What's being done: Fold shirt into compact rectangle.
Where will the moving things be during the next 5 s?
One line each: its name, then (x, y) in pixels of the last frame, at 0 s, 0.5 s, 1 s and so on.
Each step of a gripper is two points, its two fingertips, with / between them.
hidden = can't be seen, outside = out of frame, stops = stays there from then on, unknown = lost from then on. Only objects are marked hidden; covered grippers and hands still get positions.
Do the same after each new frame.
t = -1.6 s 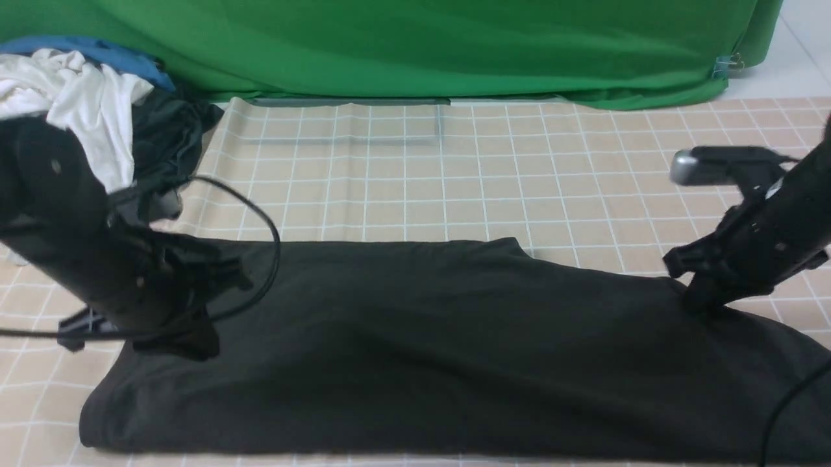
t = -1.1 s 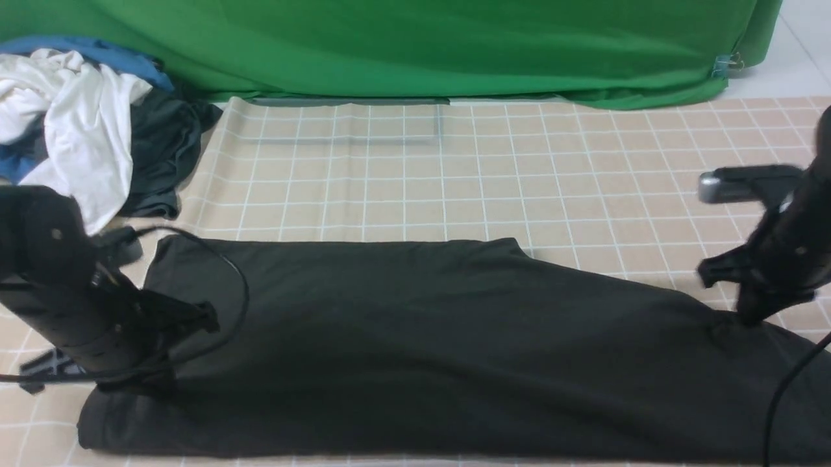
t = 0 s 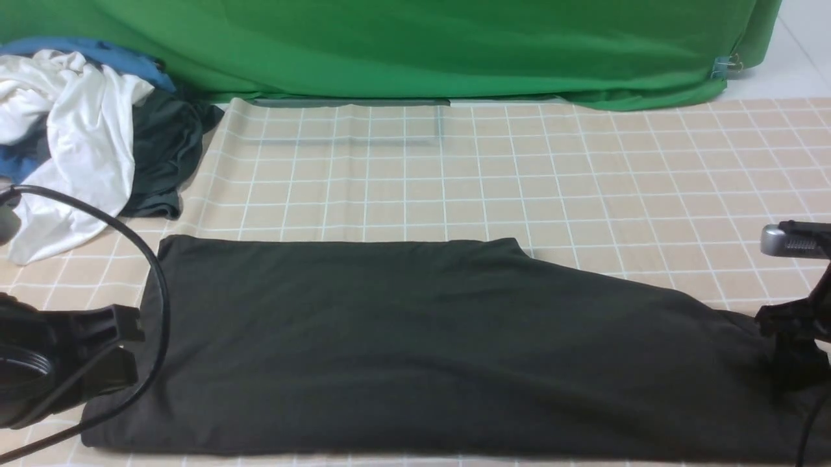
dark gray shirt: (431, 353) (413, 348) (394, 344) (373, 341) (343, 348) stops
robot's left gripper: (118, 371)/(120, 371) (119, 371)/(121, 370) (130, 352)/(131, 351) (5, 265)/(7, 264) outside (4, 277)/(6, 277) (168, 249)/(170, 248) (249, 388)/(250, 388) (208, 295)/(210, 295) (177, 304)/(194, 301) (175, 330)/(209, 325)
robot's right gripper: (784, 387)/outside outside (763, 208)/(776, 209) (393, 179)/(406, 177) (213, 278)/(227, 275) (178, 304)/(227, 291) (440, 159)/(443, 157) (533, 241)/(536, 239) (531, 241)/(534, 239) (528, 238)/(531, 236) (523, 229)/(526, 227)

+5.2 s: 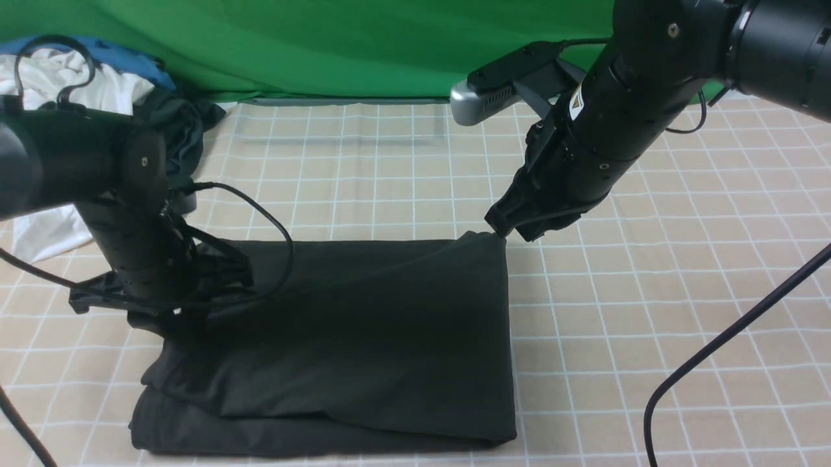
dark gray shirt: (340, 348) (330, 345) (328, 346) (328, 346) (328, 346) (328, 346) (373, 325) (417, 305) (449, 291) stops
robot's left gripper: (182, 333)/(200, 330) (174, 267)/(178, 266) (171, 287)/(190, 286) (191, 242)/(201, 240) (195, 348)/(197, 347) (185, 278)/(186, 277) (166, 276)/(168, 275) (166, 287)/(168, 287) (167, 289)/(168, 289) (159, 305)/(161, 304) outside
robot's right gripper: (522, 229)/(525, 227) (517, 222)/(520, 220) (512, 220)/(515, 218) (525, 253)/(528, 251) (525, 259)/(528, 257) (515, 217)/(563, 203) (466, 286)/(510, 279) (517, 242)/(526, 241) (580, 224)/(608, 219) outside outside

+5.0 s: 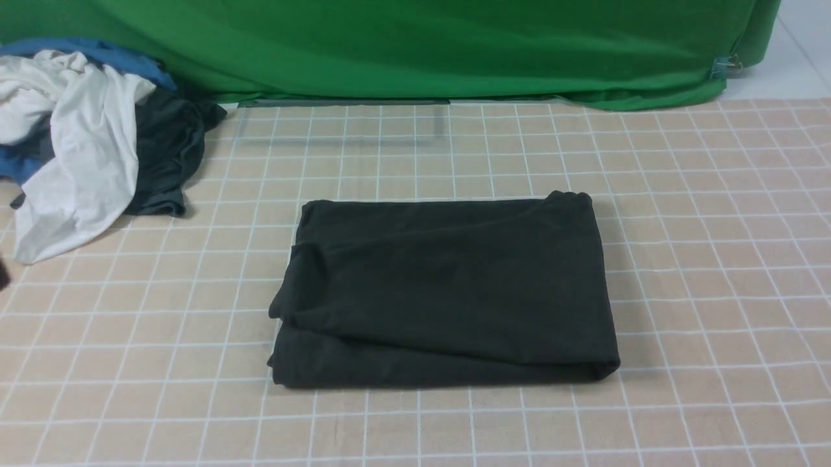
robot's left gripper: outside outside outside outside (35, 386)/(36, 385) (45, 402)/(47, 401) stops

